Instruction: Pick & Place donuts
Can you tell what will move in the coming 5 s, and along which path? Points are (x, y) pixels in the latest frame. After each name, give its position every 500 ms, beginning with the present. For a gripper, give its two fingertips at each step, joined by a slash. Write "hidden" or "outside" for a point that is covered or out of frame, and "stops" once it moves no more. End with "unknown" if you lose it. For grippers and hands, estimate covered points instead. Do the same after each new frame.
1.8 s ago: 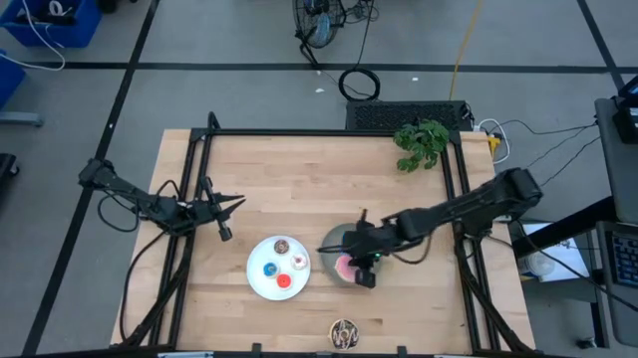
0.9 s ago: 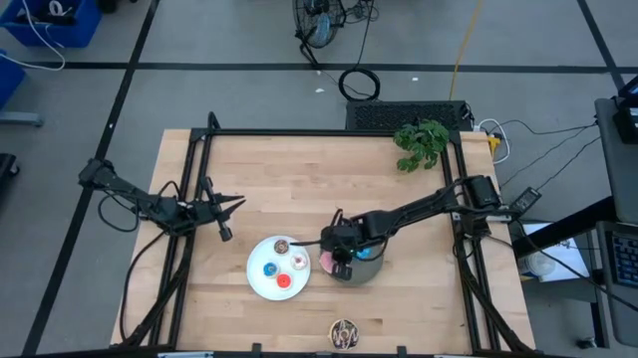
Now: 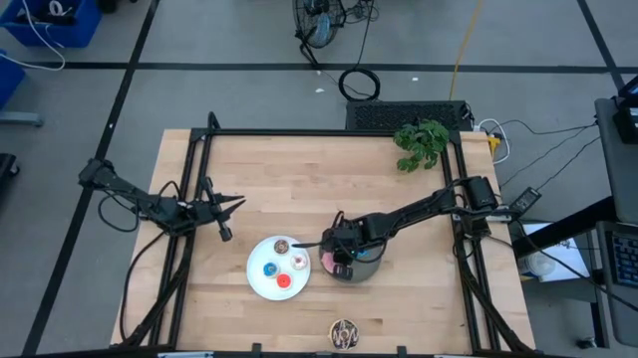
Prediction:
robot's left gripper: (246, 197)/(247, 200) (246, 197)/(247, 200) (247, 202)/(248, 205) (258, 220)/(258, 223) (288, 239)/(288, 242) (318, 254)/(318, 257) (332, 252)/(332, 255) (332, 251)/(331, 254) stops
robot's right gripper: (331, 258)/(331, 254) (332, 258)/(333, 251) (332, 255)/(333, 246) (330, 252)/(331, 243) (330, 252)/(332, 243) (328, 252)/(330, 243) (330, 251)/(331, 243) (328, 250)/(330, 242) (327, 250)/(329, 241) (330, 252)/(332, 240) (332, 248)/(335, 232)

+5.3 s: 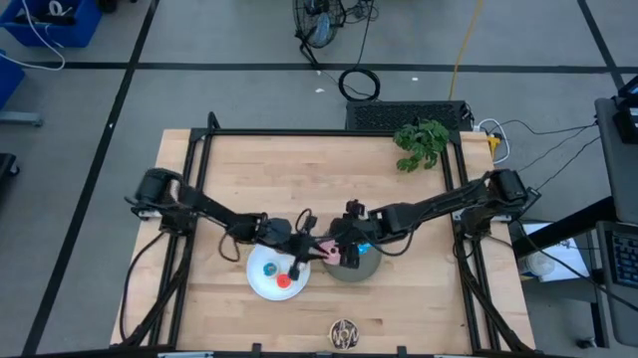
robot's left gripper: (332, 253)/(331, 256) (300, 227)/(300, 231) (259, 212)/(259, 213) (258, 197)/(258, 198) stops
robot's right gripper: (332, 244)/(334, 229) (336, 248)/(336, 248) (333, 251)/(333, 251) (344, 248)/(344, 248) (359, 249)/(359, 249) (361, 277)/(361, 274) (353, 286)/(353, 285) (344, 316)/(344, 315) (342, 334)/(339, 326) (340, 340)/(333, 320) (341, 337)/(335, 317)

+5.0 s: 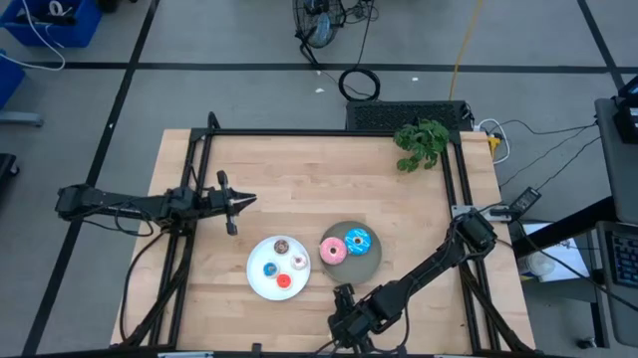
large chocolate donut with white stripes: hidden (345, 334) hidden hidden (392, 263) (398, 258) (380, 261) (370, 263) (362, 266) stops
robot's right gripper: (341, 337)/(335, 317) (342, 331)/(339, 316) (343, 323)/(343, 322) (355, 291)/(355, 290) (390, 259)/(390, 258) (395, 252)/(395, 252) (377, 254)/(377, 254) (361, 271)/(361, 270) (360, 264)/(360, 264) stops

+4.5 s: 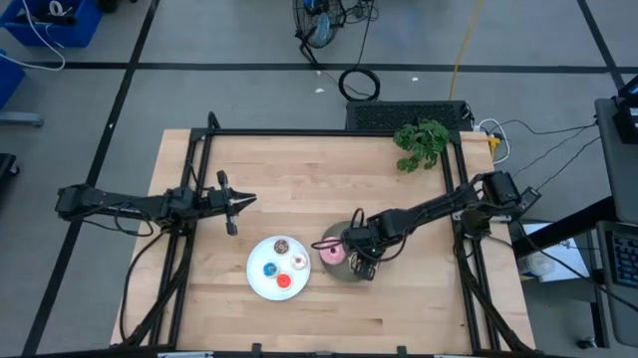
robot's left gripper: (257, 195)/(258, 198) (257, 195)/(258, 198) (257, 195)/(258, 198) (258, 195)/(258, 198) (257, 192)/(257, 194) (253, 183)/(254, 186) (252, 181)/(254, 183) (257, 196)/(258, 199) (258, 204)/(258, 205) stops
robot's right gripper: (360, 259)/(360, 259) (363, 263)/(364, 261) (359, 267)/(363, 256) (358, 265)/(362, 251) (364, 230)/(364, 220) (389, 214)/(389, 214) (411, 204)/(411, 204) (410, 209)/(410, 209) (403, 214)/(403, 214) (400, 207)/(400, 207) (400, 206)/(400, 206)

